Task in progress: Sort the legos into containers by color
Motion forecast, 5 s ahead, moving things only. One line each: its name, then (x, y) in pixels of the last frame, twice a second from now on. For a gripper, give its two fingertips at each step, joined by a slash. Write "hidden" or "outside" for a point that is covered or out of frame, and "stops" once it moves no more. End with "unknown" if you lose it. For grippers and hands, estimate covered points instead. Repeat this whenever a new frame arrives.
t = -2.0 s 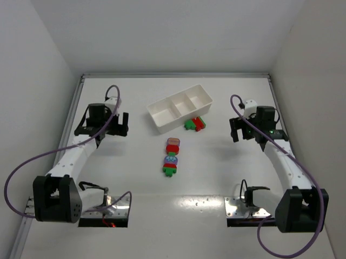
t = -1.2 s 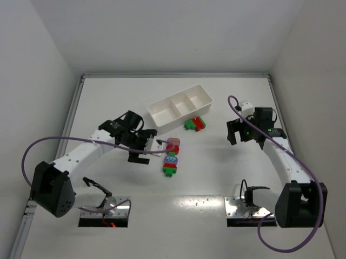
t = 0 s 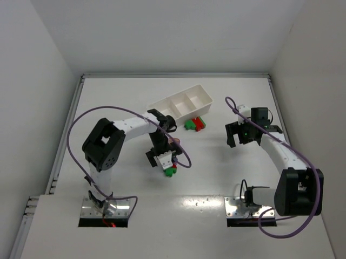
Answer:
small green brick: (169, 174) (170, 174) (171, 172) (177, 169) (206, 141) (213, 125) (204, 124) (203, 126) (204, 130) (205, 132) (209, 129)
wide green brick: (169, 170) (170, 170) (172, 168) (178, 166) (203, 139) (209, 126) (201, 126) (200, 127) (201, 130) (201, 132) (198, 136)
red curved brick: (170, 166) (170, 165) (172, 164) (178, 162) (200, 138) (204, 126) (197, 127) (195, 128) (197, 131) (197, 132) (194, 135)
purple brick with blue flower print: (171, 160) (171, 160) hidden (178, 156) (195, 135) (202, 125) hidden hidden hidden hidden hidden
red rounded brick: hidden hidden hidden (174, 145) (184, 134) (188, 129) hidden hidden hidden hidden hidden
purple brick with orange print: (174, 142) (173, 142) (170, 140) (172, 139) (180, 134) (183, 133) hidden hidden hidden hidden hidden
robot's left gripper: (174, 159)/(157, 167) (176, 158)/(160, 166) (176, 159)/(166, 165) (185, 155)/(174, 163) (203, 128)/(202, 142) (199, 117)/(206, 126) (186, 120)/(193, 132) (185, 121)/(192, 133) (189, 124)/(196, 136) (190, 125)/(196, 138) (188, 129)/(195, 141)
robot's right gripper: (228, 142)/(244, 136) (227, 145)/(243, 140) (227, 146)/(243, 141) (223, 142)/(239, 137) (221, 136)/(237, 130) (225, 128)/(243, 121) (209, 125)/(220, 122) (205, 129)/(209, 129) (203, 129)/(208, 127) (202, 129)/(204, 128) (206, 129)/(206, 129)

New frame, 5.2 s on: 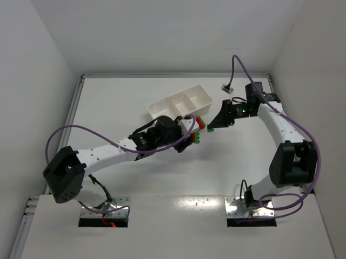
small green brick: (210, 128) (209, 105) (202, 96) (198, 101) (199, 104) stops
wide green brick: (197, 137) (192, 133) (189, 131) (188, 131) (188, 131) (188, 131) (189, 130) (191, 130) (192, 131) (194, 129) (197, 125)
red curved brick: (193, 137) (189, 133) (185, 131) (184, 131) (184, 131) (184, 131) (186, 130) (188, 130) (188, 131) stops
robot's left gripper: (185, 130)/(192, 142) (180, 127)/(187, 139) (176, 125)/(183, 136) (176, 125)/(183, 136) (175, 126)/(182, 137) (176, 124)/(184, 135) (177, 123)/(185, 134) (180, 123)/(187, 135) (180, 124)/(187, 136) (181, 124)/(188, 136) (178, 125)/(185, 137)
robot's right gripper: (208, 127)/(209, 126) (207, 100)/(211, 99) (198, 92)/(202, 91) (195, 102)/(203, 100) (196, 97)/(200, 93) (196, 121)/(198, 120) (194, 130)/(197, 129) (190, 126)/(194, 124) (190, 127)/(191, 126) (192, 128)/(193, 127) (196, 122)/(197, 121)

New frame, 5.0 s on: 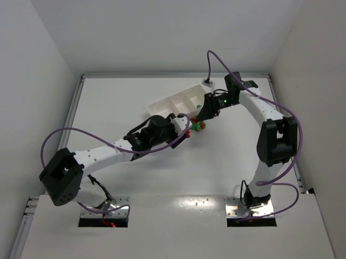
wide green brick: (197, 125) (198, 99) (197, 97) (196, 101) (196, 101) hidden (196, 101) hidden hidden (196, 101) (196, 101)
red curved brick: (187, 133) (182, 130) (181, 130) (181, 130) (182, 129) (182, 129) (182, 129) (183, 121) (182, 107) (181, 105) (183, 110)
robot's left gripper: (177, 125)/(184, 136) (172, 123)/(180, 134) (171, 123)/(178, 134) (171, 123)/(179, 134) (172, 122)/(180, 133) (172, 122)/(180, 133) (172, 122)/(179, 133) (169, 125)/(177, 135) (166, 124)/(174, 134) (164, 121)/(173, 130) (160, 114)/(170, 122)
robot's right gripper: (196, 120)/(197, 119) (197, 85)/(201, 84) (195, 93)/(203, 91) (194, 96)/(201, 93) (188, 122)/(190, 120) (182, 127)/(184, 125) (179, 127)/(180, 126) (181, 123)/(182, 122) (178, 99)/(180, 97) (180, 104)/(183, 102) (180, 108)/(189, 104)

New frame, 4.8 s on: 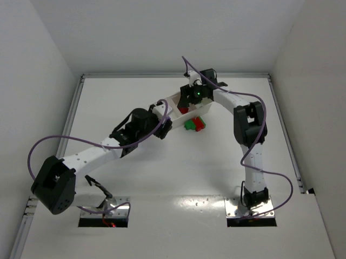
purple brick with blue flower print: (167, 121) (160, 115) hidden (138, 110) (129, 113) (128, 114) (129, 113) (129, 112) (128, 110) (129, 108) (136, 119)
small green brick: hidden hidden hidden (137, 117) (130, 119) (130, 120) (131, 118) (131, 118) (129, 116) (129, 115) (134, 124)
red rounded brick: hidden (149, 124) (145, 122) (138, 123) (132, 125) (133, 126) (134, 125) (139, 131) (146, 139) (156, 148) (185, 149)
purple brick with orange print: hidden (145, 128) (142, 130) (139, 132) (136, 133) (137, 134) (138, 133) (144, 138) (151, 146) (163, 154) (192, 154)
robot's left gripper: (162, 117)/(171, 126) (155, 111)/(166, 117) (147, 110)/(158, 109) (133, 113)/(142, 105) (126, 120)/(130, 108) (127, 121)/(130, 109) (129, 118)/(132, 107) (129, 118)/(133, 106) (127, 116)/(132, 105) (126, 114)/(132, 103) (134, 120)/(143, 116)
robot's right gripper: (178, 106)/(187, 102) (183, 99)/(193, 94) (194, 103)/(206, 96) (180, 117)/(193, 108) (149, 124)/(160, 115) (134, 130)/(144, 121) (129, 126)/(140, 119) (129, 127)/(136, 123) (132, 128)/(135, 126) (154, 149)/(158, 145) (183, 151)/(187, 146)

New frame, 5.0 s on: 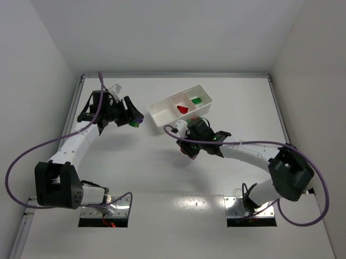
purple brick with blue flower print: (137, 119) (137, 121) (133, 118) (134, 115) (134, 115) (134, 115) (134, 114) (138, 121) (151, 125) (158, 129) (160, 129)
small green brick: (134, 124) (135, 126) (134, 124) (135, 121) hidden hidden hidden (141, 128) (155, 131) (162, 135) (164, 135)
red rounded brick: (186, 149) (194, 153) stops
purple brick with orange print: (193, 154) (202, 155) stops
robot's left gripper: (134, 120)/(143, 116) (134, 122)/(143, 118) (131, 123)/(137, 113) (133, 121)/(137, 109) (134, 121)/(138, 109) (135, 120)/(138, 109) (134, 119)/(138, 107) (132, 121)/(140, 107) (130, 117)/(136, 115) (149, 127)/(149, 130) (158, 130)/(157, 134)
robot's right gripper: (184, 151)/(187, 146) (188, 154)/(197, 144) (160, 121)/(172, 114) (142, 124)/(155, 121) (132, 119)/(145, 116) (133, 120)/(139, 119) (133, 120)/(138, 118) (139, 126)/(143, 124) (155, 130)/(157, 127) (163, 134)/(164, 133) (164, 132)/(165, 132)

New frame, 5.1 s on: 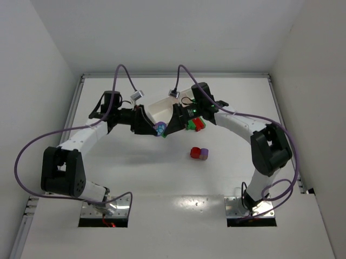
purple brick with blue flower print: (160, 129) (163, 124) (164, 114) (163, 109) (167, 119) (170, 119) (170, 119) (170, 119) hidden hidden (170, 119)
small green brick: (164, 134) (169, 137) (180, 137) (190, 121) (194, 99) (196, 93) (198, 102) stops
robot's left gripper: (159, 130)/(158, 133) (161, 128)/(161, 130) (162, 110)/(164, 111) (160, 108)/(165, 108) (155, 109)/(169, 111) (146, 90)/(157, 90) (143, 91)/(156, 93) (158, 109)/(168, 118) (184, 147)/(185, 162) (195, 145)/(192, 160) (199, 151)/(197, 162)
robot's right gripper: (164, 133)/(165, 133) (168, 138)/(169, 138) (181, 138)/(182, 136) (190, 119)/(193, 118) (195, 98)/(199, 97) (196, 94)/(200, 93) (195, 98)/(205, 95) (200, 105)/(209, 97) (220, 148)/(231, 135) (226, 148)/(241, 135) (228, 145)/(243, 132)

